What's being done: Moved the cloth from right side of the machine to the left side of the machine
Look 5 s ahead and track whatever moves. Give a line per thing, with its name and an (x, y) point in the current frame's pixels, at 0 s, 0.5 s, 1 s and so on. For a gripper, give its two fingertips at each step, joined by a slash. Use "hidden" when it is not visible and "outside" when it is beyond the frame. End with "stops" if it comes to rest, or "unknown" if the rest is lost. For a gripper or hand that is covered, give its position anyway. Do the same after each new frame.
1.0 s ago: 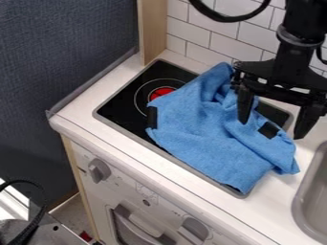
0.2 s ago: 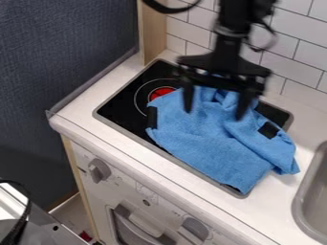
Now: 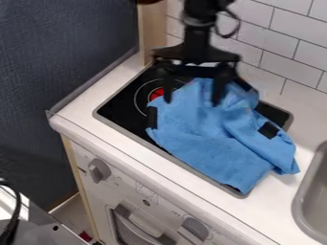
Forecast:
blue cloth: (224, 130) (224, 130) (224, 130) (222, 130) (219, 130) (182, 123) (150, 117) (149, 118) stops
black robot gripper: (168, 103)/(215, 107) (134, 115)/(175, 112) (131, 128)/(169, 125) (137, 130)/(164, 129) (145, 129)/(153, 129) (109, 112)/(117, 112) (79, 99)/(88, 100) (79, 94)/(100, 94) (80, 90)/(112, 88) (87, 86)/(131, 84) (110, 88)/(157, 86)

